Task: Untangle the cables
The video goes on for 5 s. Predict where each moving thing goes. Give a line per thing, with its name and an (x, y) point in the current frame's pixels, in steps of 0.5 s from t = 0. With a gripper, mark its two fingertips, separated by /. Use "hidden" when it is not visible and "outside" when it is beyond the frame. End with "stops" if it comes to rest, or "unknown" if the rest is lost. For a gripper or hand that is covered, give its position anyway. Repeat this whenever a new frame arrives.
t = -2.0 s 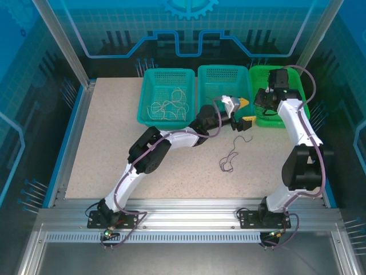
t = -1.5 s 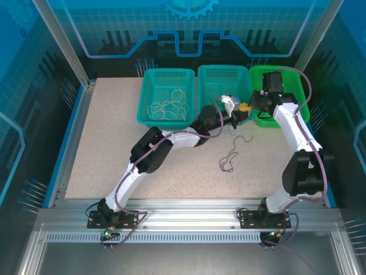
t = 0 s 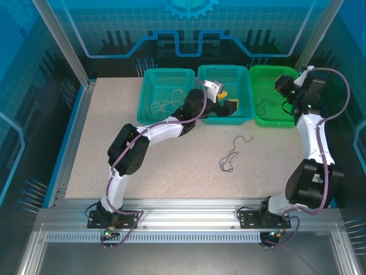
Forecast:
black cable: (232, 156) (232, 156) (232, 156) (232, 156) (230, 157) (228, 160) (228, 161) (250, 133) (266, 112) (262, 111) (261, 111)
robot's left gripper: (226, 94)/(237, 101) (219, 96)/(230, 106) (201, 101)/(214, 112) (188, 111)/(202, 124) (172, 127)/(187, 143) (172, 131)/(187, 146) (173, 131)/(188, 146) (174, 128)/(189, 143) (175, 128)/(189, 142) (176, 128)/(191, 142) (179, 128)/(194, 142)
robot's right gripper: (278, 80)/(278, 80) (280, 88)/(280, 88) (279, 98)/(284, 105) (270, 106)/(277, 112) (228, 148)/(238, 150) (233, 156)/(235, 157) (230, 160)/(232, 160) (263, 127)/(263, 127) (293, 94)/(293, 94) (279, 87)/(283, 95) (256, 118)/(263, 123)

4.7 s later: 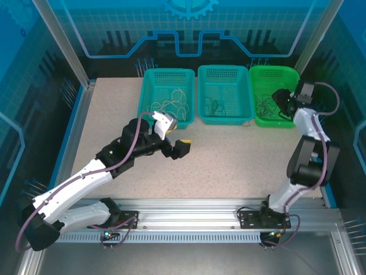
black cable: (261, 111) (261, 111) (261, 111) (261, 111) (261, 111) (261, 111) (260, 111) (262, 110) (266, 108) (269, 106) (269, 105)
robot's left gripper: (177, 127)/(191, 141) (181, 128)/(196, 142) (181, 126)/(196, 141) (180, 125)/(194, 140) (179, 126)/(194, 141) (180, 126)/(194, 141) (180, 127)/(194, 141) (180, 127)/(195, 141) (180, 127)/(195, 141) (180, 127)/(194, 141) (169, 122)/(187, 135)
robot's right gripper: (275, 96)/(280, 103) (248, 131)/(255, 135) (245, 126)/(251, 130) (249, 122)/(249, 123) (256, 120)/(256, 120) (265, 100)/(270, 103) (258, 108)/(264, 112) (259, 112)/(266, 116) (262, 112)/(262, 113) (294, 97)/(294, 97) (274, 93)/(279, 100)

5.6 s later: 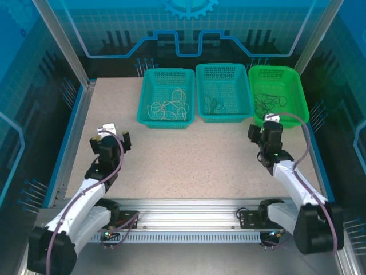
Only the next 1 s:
robot's left gripper: (99, 137)/(121, 133) (109, 132)/(129, 130) (117, 132)/(136, 131)
robot's right gripper: (254, 126)/(267, 129) (240, 132)/(260, 131) (239, 128)/(258, 127)

